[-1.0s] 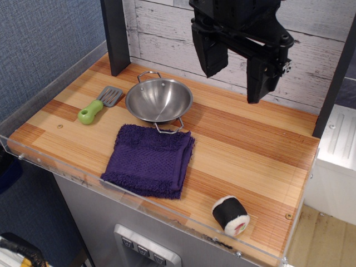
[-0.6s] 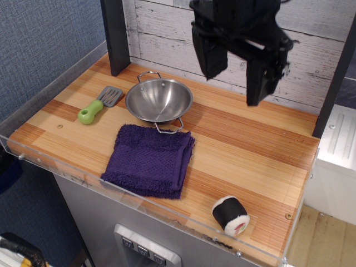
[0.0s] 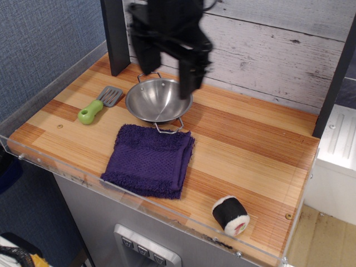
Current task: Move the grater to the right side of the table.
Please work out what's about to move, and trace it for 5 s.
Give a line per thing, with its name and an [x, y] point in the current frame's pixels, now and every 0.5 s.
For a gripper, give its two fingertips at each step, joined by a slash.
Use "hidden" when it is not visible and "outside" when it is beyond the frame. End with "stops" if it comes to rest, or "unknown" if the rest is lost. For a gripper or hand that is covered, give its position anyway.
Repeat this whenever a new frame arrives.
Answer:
green-handled gray slotted spatula: [100, 105] [100, 105] [100, 105] [100, 105] [99, 105] [98, 105] [98, 100] [99, 87] [119, 54] [196, 38] [254, 60]
black robot gripper: [148, 75]/[184, 98] [99, 77]/[134, 95] [71, 96]/[105, 108] [63, 106]/[93, 114] [67, 109]/[92, 117] [71, 113]/[90, 119] [74, 110]/[90, 115] [75, 99]/[91, 103] [97, 66]/[115, 71] [171, 52]/[189, 58] [224, 73]/[244, 81]

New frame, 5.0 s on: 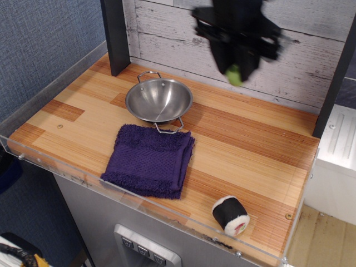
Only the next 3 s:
green-handled gray slotted spatula: [254, 60] [283, 110] [290, 141] [288, 148] stops
black robot gripper: [224, 73]/[244, 81] [258, 122]/[281, 129] [268, 155]/[292, 161] [266, 163]/[290, 169] [254, 165]/[296, 176] [257, 142]/[305, 152] [260, 118]/[313, 129]

